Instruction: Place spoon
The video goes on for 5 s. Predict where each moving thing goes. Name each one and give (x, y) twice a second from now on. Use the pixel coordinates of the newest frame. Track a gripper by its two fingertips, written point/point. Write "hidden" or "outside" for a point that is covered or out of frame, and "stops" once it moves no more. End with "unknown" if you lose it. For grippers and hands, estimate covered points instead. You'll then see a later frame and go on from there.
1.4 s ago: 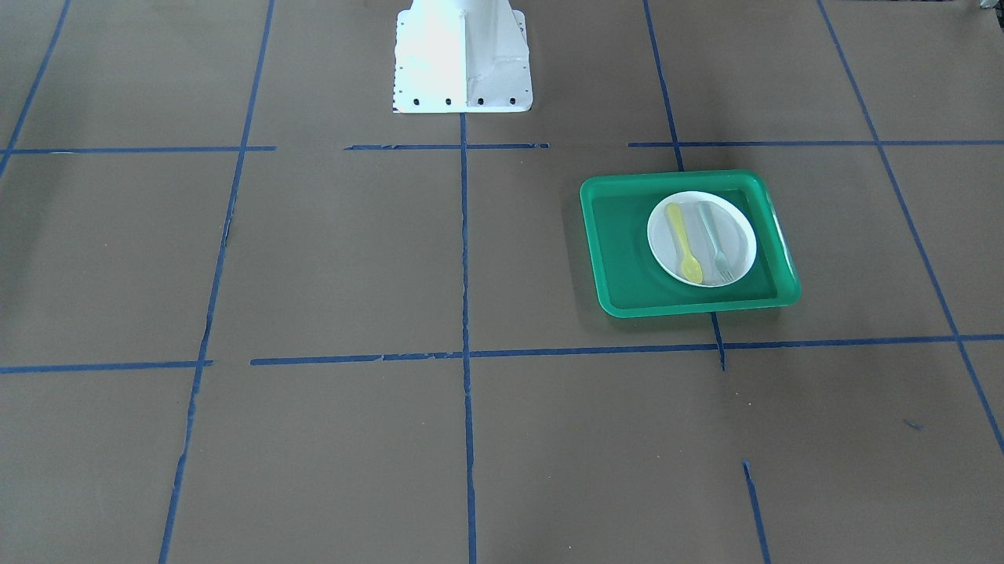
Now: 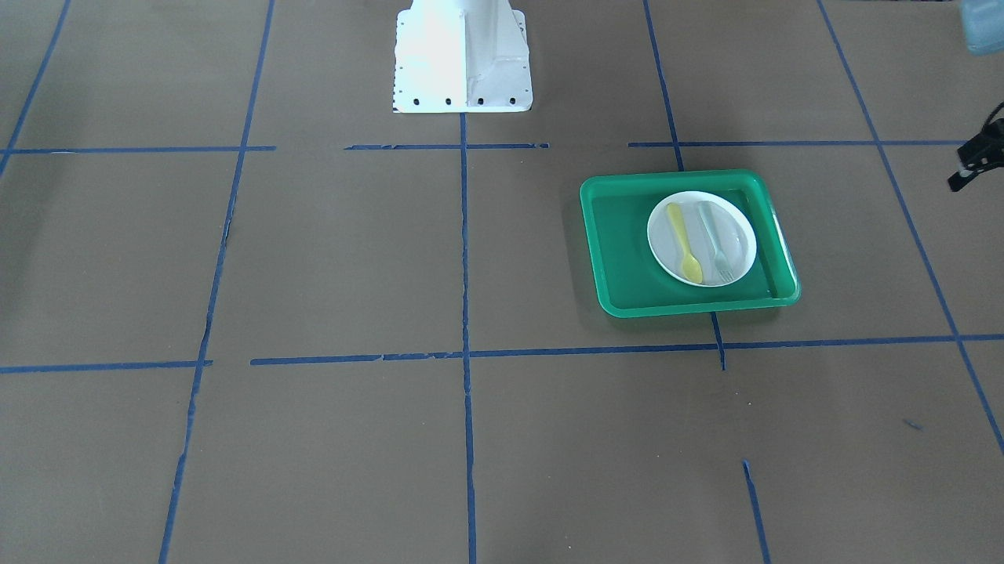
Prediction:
yellow plastic spoon: (686, 248) (686, 248) (686, 248) (686, 248) (686, 248) (686, 248) (677, 245) (669, 243) (654, 245) (632, 254) (632, 254)
black robot gripper: (952, 190)/(1002, 190) (798, 223)/(851, 223) (691, 246)/(742, 246) (684, 247)/(727, 247) (677, 247)/(711, 247) (673, 248)/(697, 248) (668, 245)/(686, 245) (662, 243)/(675, 243) (648, 244)/(661, 244) (622, 251)/(645, 251) (667, 254)/(726, 254)

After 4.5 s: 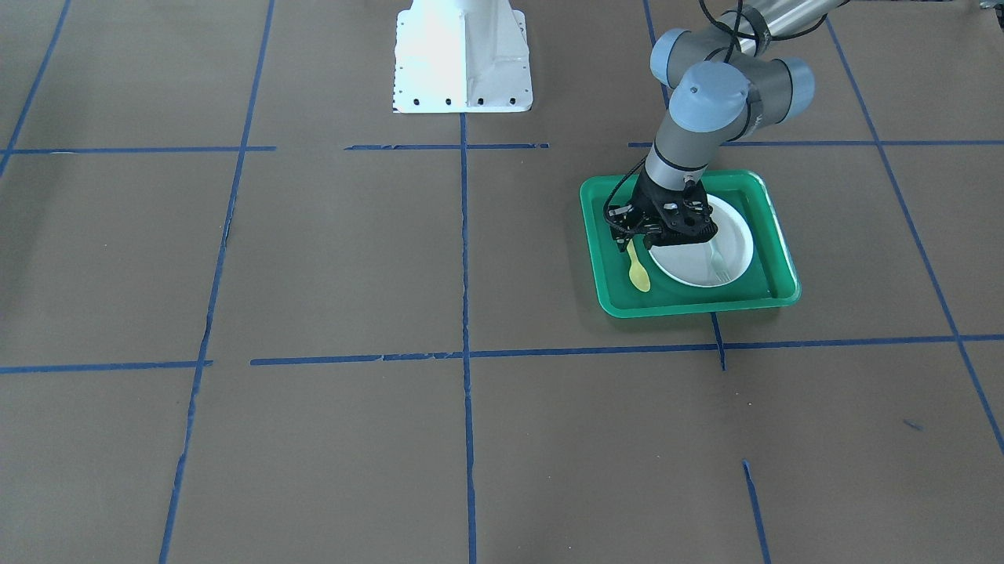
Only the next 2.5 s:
black robot gripper: (621, 251)/(643, 251) (666, 253)/(724, 253) outside outside outside outside

